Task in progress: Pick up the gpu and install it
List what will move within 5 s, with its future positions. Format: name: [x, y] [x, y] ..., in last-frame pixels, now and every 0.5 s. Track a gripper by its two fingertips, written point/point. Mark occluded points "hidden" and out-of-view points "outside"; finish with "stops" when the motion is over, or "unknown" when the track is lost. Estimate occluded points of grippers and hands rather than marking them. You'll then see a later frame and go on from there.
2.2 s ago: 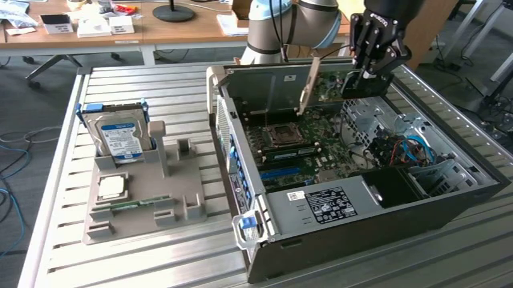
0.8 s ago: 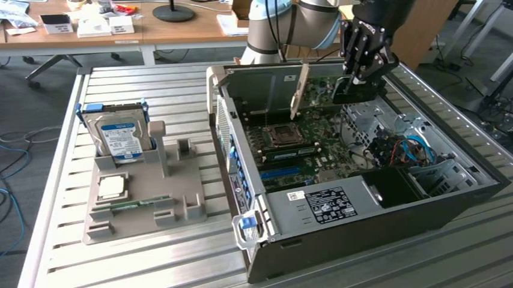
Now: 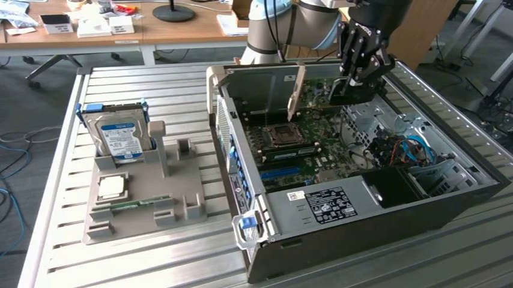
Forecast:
green graphics card with black heatsink: [330, 92] [330, 92] [330, 92] [329, 95] [328, 98] [327, 101] [327, 102] [326, 102] [323, 103] [321, 105] [319, 109]
gripper: [343, 86]/[348, 92] [343, 86]/[348, 92] [343, 86]/[347, 93] [342, 87]/[347, 93] [341, 91]/[345, 97] [339, 95]/[343, 101] [339, 96]/[343, 102] [339, 96]/[343, 103] [336, 97]/[340, 103] [334, 99]/[338, 105] [332, 103]/[336, 110]

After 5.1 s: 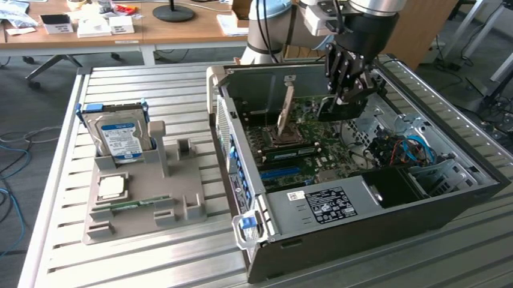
green graphics card with black heatsink: [319, 110] [316, 113] [314, 115] [311, 118] [309, 121] [309, 121] [309, 122] [308, 123] [307, 125] stops
gripper: [332, 104]/[335, 111] [328, 108]/[331, 115] [325, 112]/[328, 118] [322, 115]/[326, 121] [322, 115]/[326, 121] [322, 115]/[326, 121] [322, 116]/[325, 122] [321, 119]/[324, 125] [319, 121]/[322, 128] stops

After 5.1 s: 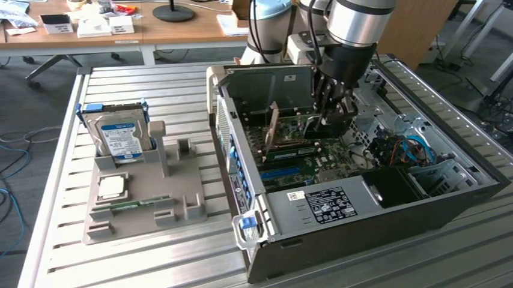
green graphics card with black heatsink: [305, 129] [303, 131] [303, 131] [303, 132] [302, 133] [300, 135] [299, 137] [297, 138] [296, 140] [295, 142] [293, 143]
gripper: [318, 123]/[321, 130] [317, 125]/[320, 132] [317, 125]/[320, 132] [316, 126]/[320, 132] [315, 126]/[318, 133] [314, 129]/[318, 136] [313, 131]/[316, 138] [312, 133]/[315, 139] [310, 135]/[313, 141] [308, 136]/[311, 143] [306, 138]/[309, 144]

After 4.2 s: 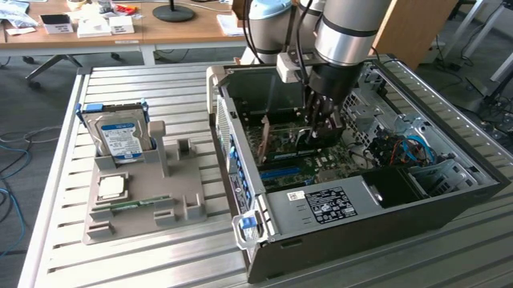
green graphics card with black heatsink: [296, 141] [294, 142] [293, 144] [292, 145] [292, 147] [291, 148] [289, 150] [287, 152] stops
gripper: [309, 135]/[313, 142] [308, 137]/[311, 144] [306, 138]/[309, 145] [305, 140]/[308, 147] [304, 141]/[307, 148] [304, 143]/[307, 150] [302, 145]/[305, 152] [300, 147]/[303, 154] stops

